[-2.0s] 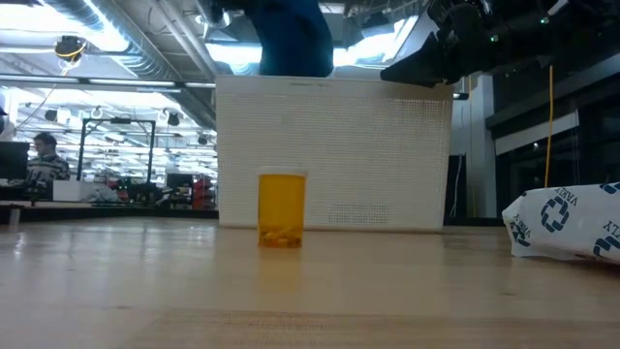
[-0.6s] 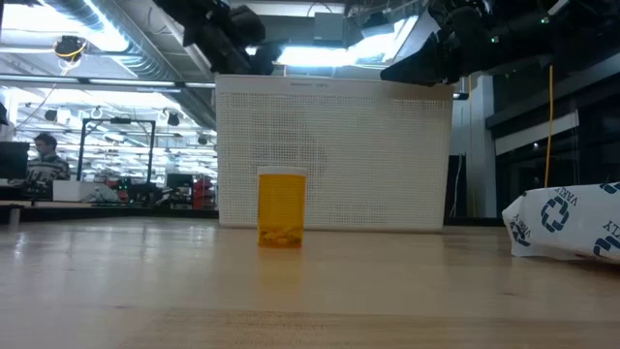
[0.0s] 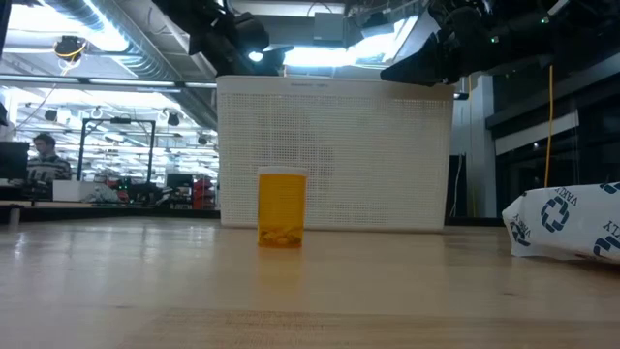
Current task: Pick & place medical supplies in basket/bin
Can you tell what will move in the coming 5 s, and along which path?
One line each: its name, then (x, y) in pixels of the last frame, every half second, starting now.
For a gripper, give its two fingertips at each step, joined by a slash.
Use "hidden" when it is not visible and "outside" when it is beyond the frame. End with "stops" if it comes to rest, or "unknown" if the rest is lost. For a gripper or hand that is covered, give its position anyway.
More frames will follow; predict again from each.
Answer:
robot's left gripper: (280, 122)/(280, 122) (277, 123)/(282, 116) (274, 88)/(278, 81) (244, 2)/outside outside (236, 10)/(236, 10) (232, 56)/(232, 56) (225, 93)/(225, 93) (235, 114)/(223, 110) (240, 152)/(220, 146) (250, 186)/(231, 182)

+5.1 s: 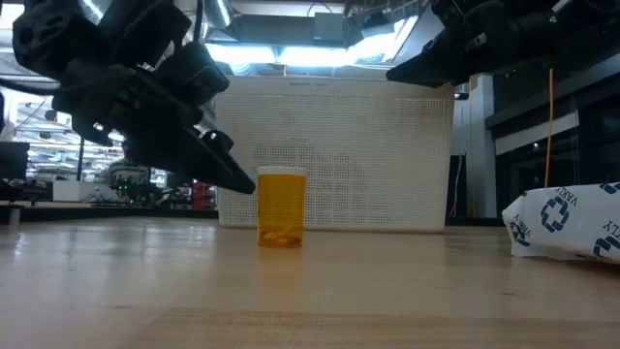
orange pill bottle with white cap: (281, 207) (288, 207) (293, 207) (296, 207) (297, 207) (296, 197) (281, 139) (249, 63) (234, 17) (261, 5) (285, 34)
robot's left gripper: (253, 190)/(235, 185) (277, 210)/(261, 207) (296, 211)/(282, 209) (303, 204)/(292, 201) (313, 197)/(302, 198) (312, 198)/(302, 197) (295, 135)/(285, 129) (259, 60)/(246, 48) (241, 24)/(231, 8) (271, 4)/outside (285, 34)/(286, 27)

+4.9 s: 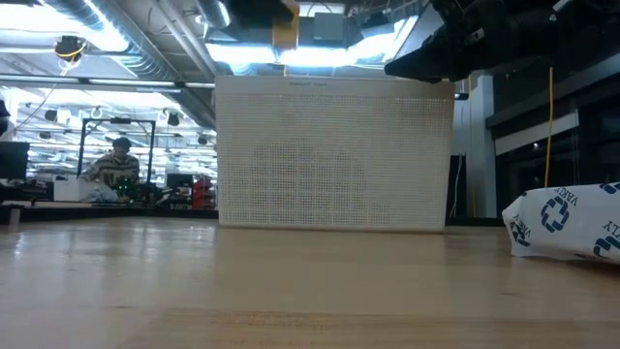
orange pill bottle with white cap: (285, 23) (285, 79) hidden hidden hidden hidden hidden hidden hidden hidden hidden
robot's left gripper: (289, 25)/(289, 17) (291, 66)/(293, 59) (294, 136)/(299, 132) (291, 154)/(296, 152) (291, 152)/(296, 150) (300, 141)/(303, 141) (285, 149)/(290, 151) (282, 135)/(286, 137) (282, 88)/(286, 86) (259, 36)/(259, 34) (225, 20)/(225, 20)

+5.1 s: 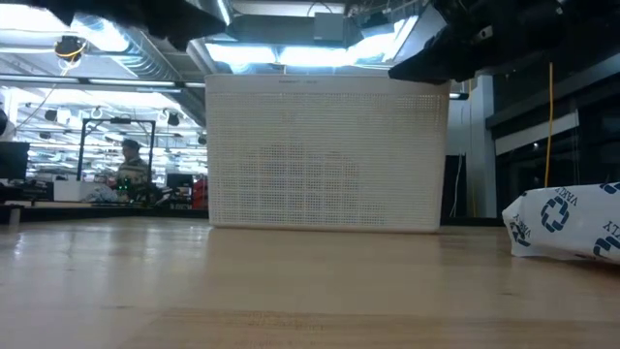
robot's left gripper: (224, 26)/(224, 26) (216, 53)/(216, 53) (214, 46)/(214, 46) (213, 51)/(213, 50) (211, 61)/(211, 60) (208, 73)/(208, 72) (206, 77)/(206, 77) stops
robot's right gripper: (390, 66)/(390, 66) (401, 44)/(400, 44) (458, 15)/(458, 16) outside outside outside outside outside outside outside outside

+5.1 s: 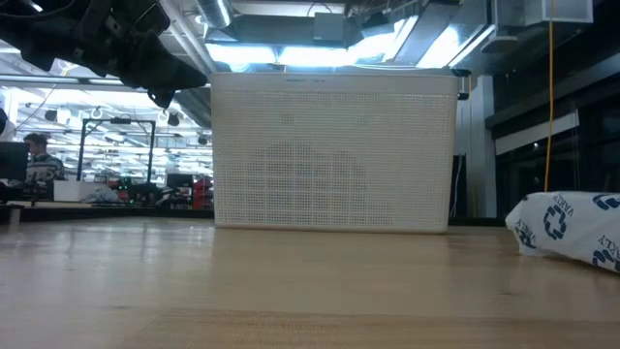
white packet with blue logos: (586, 229) (592, 192) (551, 105) (462, 36) (390, 0) (354, 2) (356, 18) (376, 57) (368, 109) hidden hidden
robot's right gripper: outside outside outside outside outside outside outside (372, 21)/(372, 21) (376, 74)/(376, 74) (387, 116)/(387, 116) (378, 128)/(378, 128)

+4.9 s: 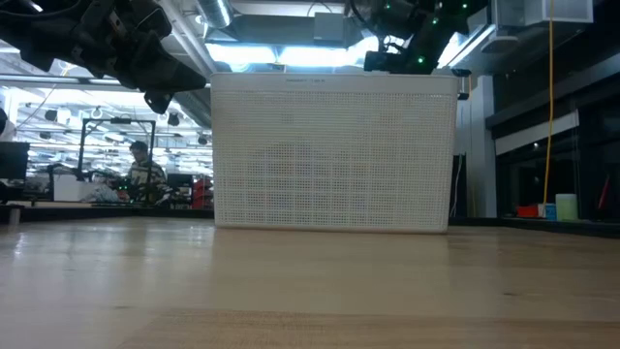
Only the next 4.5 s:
robot's left gripper: (204, 83)/(204, 83) (204, 83)/(204, 83) (204, 84)/(204, 84) (204, 84)/(204, 84) (204, 84)/(204, 84) (206, 59)/(206, 59) (186, 21)/(186, 21) (159, 17)/(159, 17) (163, 46)/(163, 46) (172, 69)/(172, 69)
robot's right gripper: (379, 126)/(379, 126) (367, 122)/(367, 122) (364, 120)/(364, 120) (367, 122)/(367, 122) (378, 130)/(378, 130) (373, 100)/(373, 102) (371, 52)/(371, 52) (387, 37)/(387, 37) (422, 56)/(422, 56) (441, 58)/(441, 58)

